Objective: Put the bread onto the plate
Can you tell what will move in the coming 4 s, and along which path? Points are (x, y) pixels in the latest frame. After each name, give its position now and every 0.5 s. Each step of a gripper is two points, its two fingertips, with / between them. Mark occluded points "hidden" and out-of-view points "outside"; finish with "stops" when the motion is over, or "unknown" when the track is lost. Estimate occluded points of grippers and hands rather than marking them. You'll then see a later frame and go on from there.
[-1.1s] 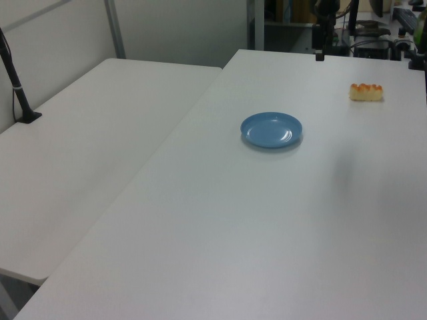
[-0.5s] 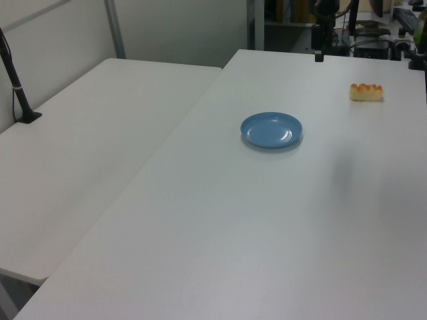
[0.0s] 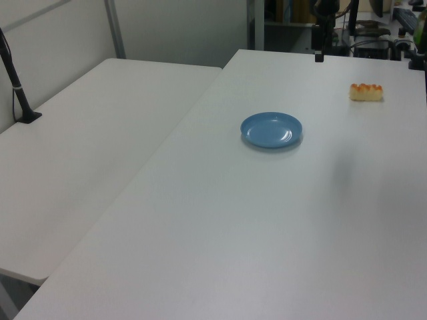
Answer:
bread loaf: (366, 92) (366, 92) (366, 92) (366, 92) (365, 92) (357, 95) (335, 103) (304, 108) (269, 127)
gripper: (328, 47)/(320, 62) (340, 46)/(335, 59) (362, 67)/(363, 80) (366, 81)/(366, 96) (367, 89)/(367, 97) (357, 91)/(358, 95) (340, 106)/(341, 111) (303, 99)/(300, 104) (274, 124)/(266, 134)

